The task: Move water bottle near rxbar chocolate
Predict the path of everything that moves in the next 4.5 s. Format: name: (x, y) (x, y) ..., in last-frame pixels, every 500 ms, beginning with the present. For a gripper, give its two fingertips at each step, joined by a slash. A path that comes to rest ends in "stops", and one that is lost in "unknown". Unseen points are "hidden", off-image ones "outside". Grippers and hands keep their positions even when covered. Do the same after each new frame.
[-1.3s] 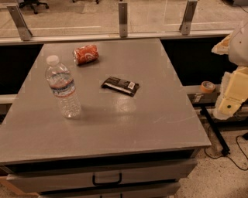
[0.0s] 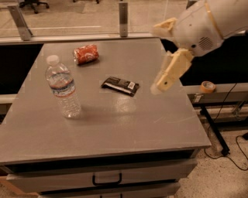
clear plastic water bottle: (64, 88) (64, 88) (64, 88) (64, 88) (64, 88) (53, 83) (50, 81) (52, 81) (60, 76) (46, 82)
robot gripper: (154, 91)/(152, 31) (138, 91)/(139, 35) (122, 92)/(127, 38) (94, 98)/(104, 52) (72, 102)/(79, 68) (64, 99)/(66, 81) (60, 99)/(60, 87) (59, 100)/(61, 91) (66, 92)/(65, 89) (80, 80)/(78, 76)

